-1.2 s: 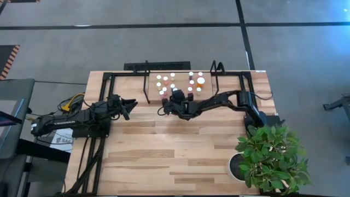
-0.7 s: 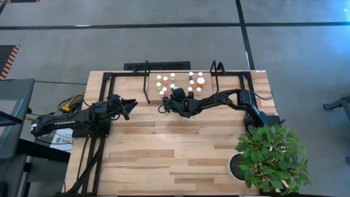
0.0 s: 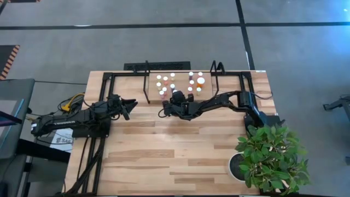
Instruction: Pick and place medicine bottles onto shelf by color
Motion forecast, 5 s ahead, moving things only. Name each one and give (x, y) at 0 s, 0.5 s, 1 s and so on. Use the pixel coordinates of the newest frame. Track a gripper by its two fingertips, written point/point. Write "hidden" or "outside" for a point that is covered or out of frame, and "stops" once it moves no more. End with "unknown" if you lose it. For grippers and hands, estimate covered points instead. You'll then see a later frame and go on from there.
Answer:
robot's right gripper: (172, 94)/(176, 94) (172, 95)/(177, 94) (171, 96)/(178, 94) (171, 98)/(179, 95) (171, 105)/(179, 102) (180, 120)/(188, 117) (187, 122)/(196, 119) (202, 121)/(210, 115) (210, 119)/(214, 110) (219, 110)/(222, 102) (220, 106)/(223, 100)

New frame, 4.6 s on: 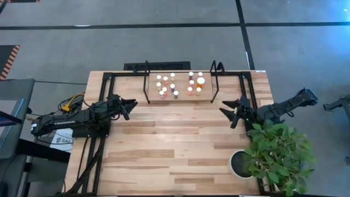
robot's left gripper: (136, 100)/(138, 102) (136, 100)/(138, 102) (136, 100)/(138, 102) (136, 100)/(138, 102) (136, 100)/(138, 102) (136, 99)/(138, 102) (128, 90)/(131, 93) stops

